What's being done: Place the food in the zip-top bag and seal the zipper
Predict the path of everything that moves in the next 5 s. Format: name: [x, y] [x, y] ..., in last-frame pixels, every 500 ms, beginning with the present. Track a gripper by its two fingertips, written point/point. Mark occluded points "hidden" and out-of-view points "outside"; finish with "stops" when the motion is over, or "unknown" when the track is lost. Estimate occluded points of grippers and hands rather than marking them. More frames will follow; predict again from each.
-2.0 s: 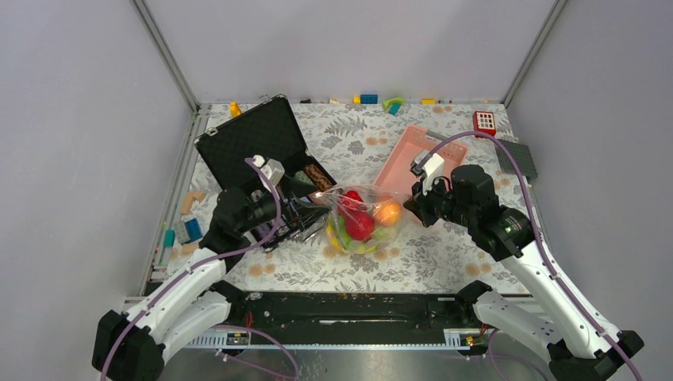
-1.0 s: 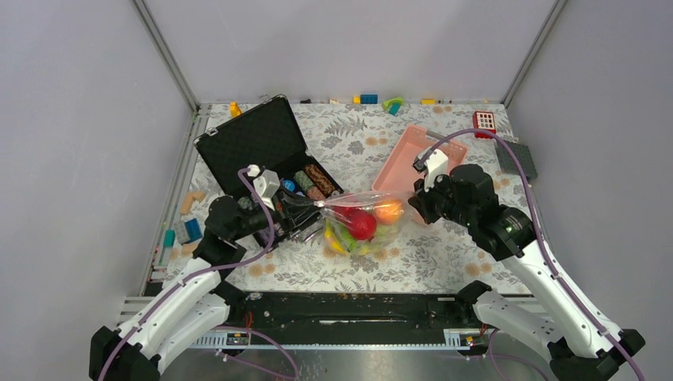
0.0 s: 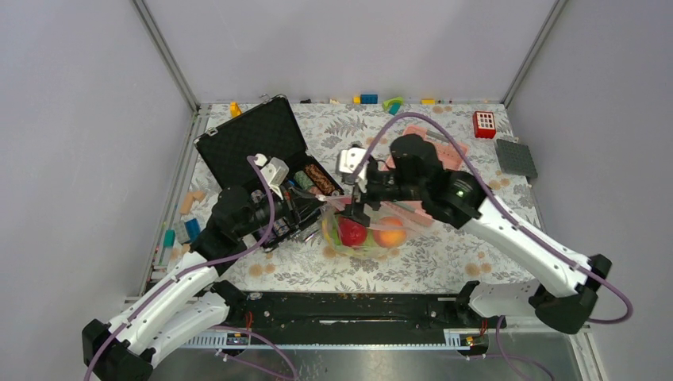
clear zip-top bag of toy fruit: [365, 227] [364, 230] [364, 232] [365, 235] [368, 240] [361, 243] [359, 244] stops
robot's left gripper: [325, 198]/[325, 198] [326, 198]/[326, 198] [325, 200]/[325, 200] [324, 197]/[333, 209] [335, 204]/[340, 224] [338, 209]/[339, 226] [344, 215]/[344, 220] [341, 215]/[342, 221] [341, 214]/[342, 222] [341, 210]/[342, 224] [344, 218]/[344, 223]
robot's right gripper: [334, 213]/[339, 175] [318, 201]/[319, 186] [316, 197]/[317, 190] [318, 203]/[319, 199] [324, 217]/[323, 214] stops

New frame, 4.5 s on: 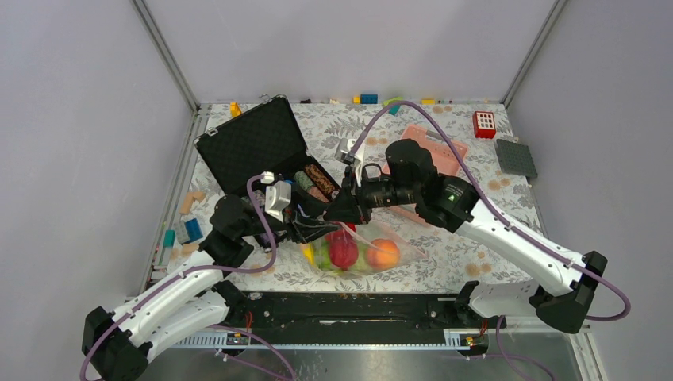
clear zip-top bag of toy fruit: [356, 247] [355, 248] [353, 248] [351, 247] [349, 246] [347, 245] [345, 243] [345, 243] [343, 242] [335, 239] [332, 237]
robot's left gripper: [341, 210]/[342, 224] [344, 218]/[344, 223] [345, 224]/[345, 224] [346, 219]/[346, 219] [343, 218]/[343, 218] [342, 219]/[342, 219] [341, 213]/[341, 213] [341, 213]/[341, 213] [339, 212]/[339, 212] [332, 209]/[332, 209] [323, 205]/[323, 205]
robot's right gripper: [323, 216]/[324, 213] [323, 217]/[323, 214] [330, 214]/[330, 211] [335, 213]/[335, 210] [342, 216]/[343, 211] [332, 218]/[334, 204] [331, 213]/[332, 208] [329, 212]/[329, 210] [338, 209]/[338, 207] [356, 211]/[357, 209] [381, 211]/[381, 209]

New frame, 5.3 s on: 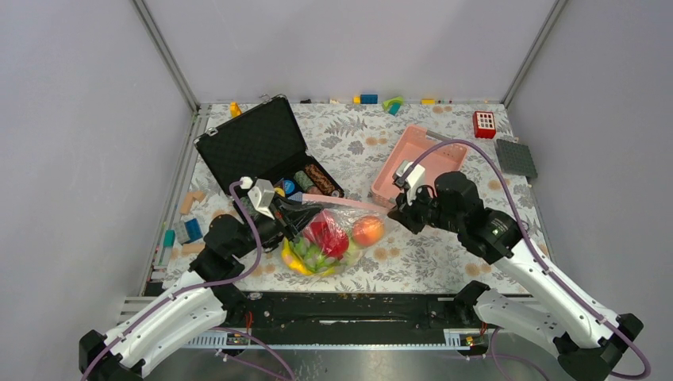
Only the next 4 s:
clear zip-top bag of toy fruit: [331, 236] [333, 235] [334, 234] [338, 235] [346, 230] [363, 231] [380, 232] [390, 226] [395, 221]
pink plastic basket: [420, 170] [420, 170] [420, 170] [420, 170] [419, 170] [418, 164] [417, 159] [418, 150] [420, 148]
robot's left gripper: [321, 204]/[321, 204] [320, 203]/[320, 203] [318, 206]/[318, 206] [309, 206]/[309, 206] [333, 198]/[333, 198] [351, 196]/[351, 196] [376, 188]/[376, 188] [379, 172]/[379, 172] [353, 173]/[377, 174]
robot's right gripper: [390, 212]/[391, 211] [402, 212]/[403, 211] [402, 214]/[403, 213] [402, 219]/[403, 218] [406, 209]/[407, 209] [418, 219]/[419, 219] [444, 208]/[445, 208] [446, 183]/[447, 183] [450, 216]/[451, 217]

